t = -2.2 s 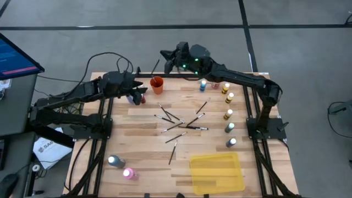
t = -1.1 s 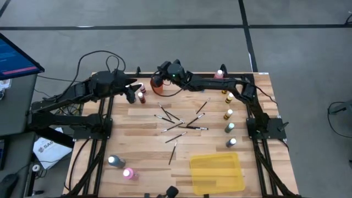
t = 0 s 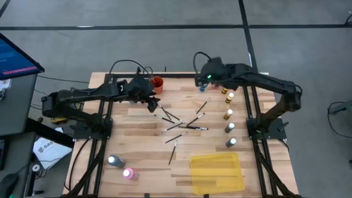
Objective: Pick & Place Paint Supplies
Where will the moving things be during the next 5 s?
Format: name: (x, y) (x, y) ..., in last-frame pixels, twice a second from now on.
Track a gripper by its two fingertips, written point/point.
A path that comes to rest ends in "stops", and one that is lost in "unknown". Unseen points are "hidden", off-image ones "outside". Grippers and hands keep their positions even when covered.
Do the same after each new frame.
black paintbrush: (203, 106) (203, 106) (203, 106) (203, 106) (203, 106) (203, 106) (203, 106) (204, 107) (204, 108) (197, 105) (177, 92)
robot's left gripper: (156, 94)/(160, 99) (149, 87)/(153, 92) (147, 86)/(151, 91) (147, 87)/(151, 92) (147, 87)/(151, 92) (147, 87)/(151, 92) (148, 87)/(151, 92) (148, 87)/(151, 93) (148, 87)/(151, 93) (148, 87)/(151, 93) (141, 85)/(144, 91)
robot's right gripper: (202, 75)/(209, 73) (202, 96)/(210, 96) (205, 95)/(211, 97) (206, 96)/(211, 98) (207, 95)/(211, 97) (207, 97)/(211, 98) (207, 99)/(210, 100) (207, 99)/(209, 100) (208, 99)/(208, 99) (205, 93)/(205, 93) (178, 73)/(178, 73)

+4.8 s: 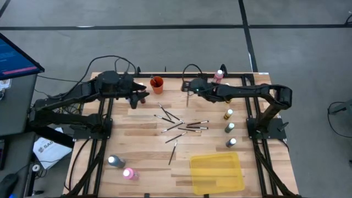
black paintbrush: (188, 98) (161, 83) (155, 79) stops
robot's left gripper: (146, 88)/(149, 93) (136, 83)/(138, 88) (135, 82)/(138, 88) (135, 82)/(138, 88) (135, 82)/(138, 88) (135, 82)/(138, 88) (138, 84)/(140, 90) (141, 86)/(143, 92) stops
robot's right gripper: (189, 82)/(189, 82) (163, 62)/(163, 62) (154, 59)/(154, 59) (154, 63)/(154, 63) (153, 66)/(155, 64) (173, 75)/(178, 72) (201, 106)/(203, 101) (204, 115)/(205, 110) (207, 122)/(207, 116) (208, 124)/(208, 119) (207, 120)/(207, 120)

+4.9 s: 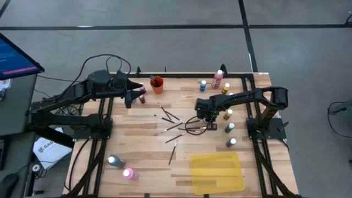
black paintbrush: (198, 121) (197, 117) (177, 92) (166, 92) (158, 92) (163, 87) (168, 83) (159, 88) (159, 84) stops
robot's left gripper: (143, 86)/(145, 91) (143, 85)/(145, 91) (140, 84)/(143, 89) (130, 76)/(132, 81) (128, 73)/(129, 78) (127, 71)/(128, 76) (126, 69)/(127, 74) (125, 69)/(126, 73) (123, 68)/(124, 73) stops
robot's right gripper: (208, 121)/(208, 120) (206, 116)/(206, 116) (187, 100)/(187, 100) (169, 99)/(169, 99) (171, 97)/(171, 97) (179, 91)/(179, 91) (172, 88)/(172, 88) (164, 94)/(164, 94) (164, 89)/(164, 89) (162, 92)/(162, 92) (162, 91)/(162, 91)

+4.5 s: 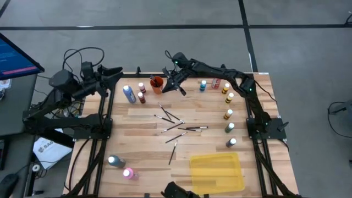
robot's left gripper: (123, 68)/(123, 73) (122, 68)/(122, 73) (121, 68)/(122, 73) (121, 67)/(123, 74) (124, 68)/(125, 75) (129, 71)/(130, 77) stops
robot's right gripper: (162, 92)/(162, 92) (162, 91)/(162, 91) (157, 84)/(159, 87) (159, 84)/(159, 84) (196, 106)/(197, 104) (209, 120)/(211, 112) (209, 128)/(209, 121) (206, 129)/(206, 122) (209, 130)/(209, 124) (207, 130)/(207, 125) (209, 128)/(209, 128)

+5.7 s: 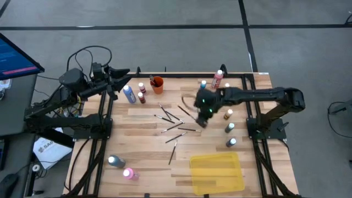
black paintbrush: (188, 113) (167, 103) (159, 90) (155, 85) stops
robot's left gripper: (129, 70)/(131, 76) (129, 70)/(131, 76) (129, 68)/(130, 73) (128, 67)/(128, 72) (128, 67)/(128, 72) (127, 67)/(128, 72) (126, 65)/(127, 70) stops
robot's right gripper: (196, 121)/(196, 121) (173, 111)/(173, 111) (164, 96)/(164, 96) (159, 89)/(159, 89) (159, 92)/(159, 92) (160, 91)/(160, 91) (160, 90)/(160, 90) (158, 87)/(158, 87) stops

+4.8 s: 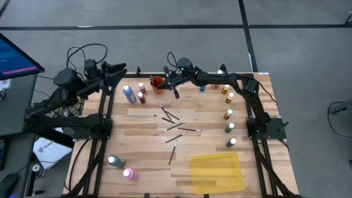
robot's right gripper: (157, 88)/(157, 88) (158, 84)/(158, 84) (155, 80)/(156, 84) (155, 91)/(155, 93) (176, 128)/(177, 127) (191, 132)/(193, 127) (198, 141)/(199, 134) (200, 141)/(201, 134) (200, 135)/(201, 128) stops

